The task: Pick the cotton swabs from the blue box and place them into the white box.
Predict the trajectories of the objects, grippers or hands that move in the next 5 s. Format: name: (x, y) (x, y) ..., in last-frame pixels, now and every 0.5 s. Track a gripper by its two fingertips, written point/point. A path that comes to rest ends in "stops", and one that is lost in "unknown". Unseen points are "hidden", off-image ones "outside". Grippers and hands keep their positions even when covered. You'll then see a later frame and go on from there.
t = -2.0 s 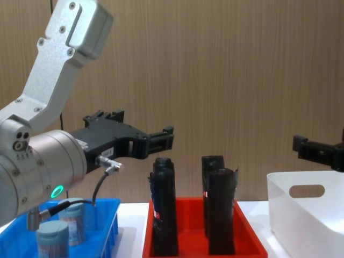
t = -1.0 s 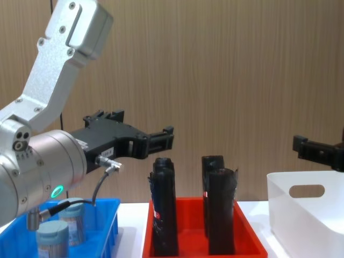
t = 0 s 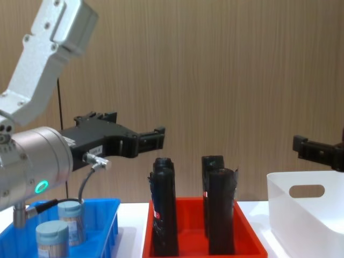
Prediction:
left gripper: (160, 138)/(112, 120) (148, 139)/(99, 124) (136, 140)/(86, 127) (119, 150)/(69, 139) (99, 159)/(49, 150) (84, 174)/(34, 167) (82, 184)/(35, 180) (69, 194)/(23, 192) (55, 204)/(11, 204) (59, 212)/(15, 212) (64, 221)/(23, 220)

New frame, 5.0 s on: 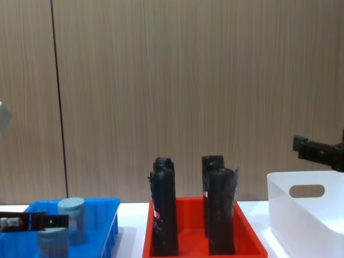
cotton swab jar with blue lid: (53, 245) (53, 245) (53, 244) (54, 241) (57, 226) (77, 194) (104, 175) (135, 172) (157, 172) (164, 171) (164, 169)
left gripper: (64, 221)/(23, 220) (71, 227)/(31, 224) (73, 230)/(38, 226) (70, 228)/(45, 224) (73, 210)/(47, 207) (92, 180)/(66, 175) (116, 161)/(91, 157) (142, 156)/(120, 152) (160, 155)/(140, 152) (165, 154)/(147, 150) (166, 151)/(147, 148)

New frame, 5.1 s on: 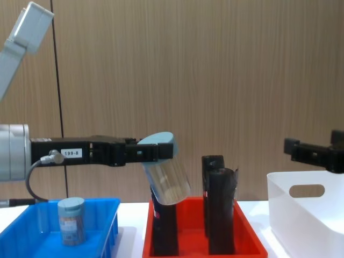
cotton swab jar with blue lid: (164, 168) (164, 168) (164, 168) (164, 168) (164, 168) (164, 168) (164, 168) (164, 168) (164, 168) (161, 169) (155, 171)
right gripper: (290, 146)/(336, 138) (269, 156)/(309, 146) (241, 165)/(278, 154) (212, 175)/(246, 161) (191, 183)/(223, 166) (178, 188)/(210, 168) (167, 191)/(201, 169) (156, 192)/(192, 170) (149, 192)/(187, 169) (146, 190)/(180, 171) (143, 189)/(167, 175)

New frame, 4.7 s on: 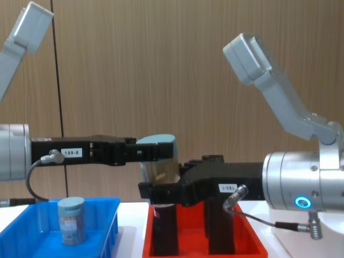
cotton swab jar with blue lid: (159, 170) (152, 171) (151, 170) (189, 171) (227, 171) (266, 169) (307, 163) hidden hidden hidden hidden
left gripper: (166, 150)/(147, 147) (167, 151)/(146, 146) (168, 152)/(143, 145) (168, 152)/(143, 144) (168, 152)/(143, 144) (168, 152)/(143, 144) (168, 152)/(143, 144) (168, 152)/(143, 144) (169, 153)/(143, 145) (172, 157)/(142, 146) (177, 161)/(141, 147)
right gripper: (145, 190)/(175, 173) (141, 189)/(161, 177) (140, 188)/(161, 176) (178, 188)/(199, 175) (215, 187)/(238, 175) (254, 184)/(277, 172) (295, 178)/(318, 168) (314, 177)/(337, 167) (319, 179)/(342, 169) (312, 174)/(343, 162) (300, 162)/(343, 149)

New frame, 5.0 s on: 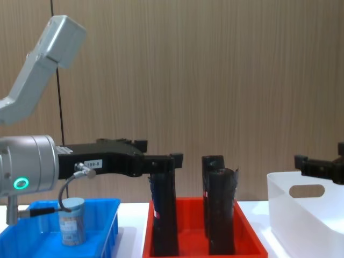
left gripper: (177, 161)/(141, 147) (177, 157)/(136, 141) (174, 150)/(129, 132) (170, 140)/(121, 121) (169, 137)/(119, 119) stops
right gripper: (300, 162)/(343, 149) (299, 147)/(343, 138) (298, 144)/(343, 136) (298, 144)/(343, 136) (298, 144)/(343, 136) (291, 150)/(337, 142) (276, 162)/(319, 153) (255, 177)/(294, 167) (240, 187)/(278, 177) (232, 193)/(269, 182) (224, 194)/(260, 184)

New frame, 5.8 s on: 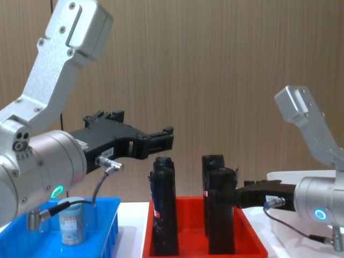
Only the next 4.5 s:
black garbage bag roll: (221, 211) (221, 211) (221, 211) (221, 209) (224, 195) (231, 164) (263, 132) (306, 124) (337, 145) (343, 215)
right gripper: (213, 197)/(247, 187) (210, 194)/(243, 186) (209, 193)/(237, 185) (209, 190)/(231, 184) (213, 173)/(233, 169) (223, 141)/(242, 137) (255, 110)/(275, 107) (298, 102)/(318, 100) (327, 114)/(343, 112) (325, 130)/(343, 127)

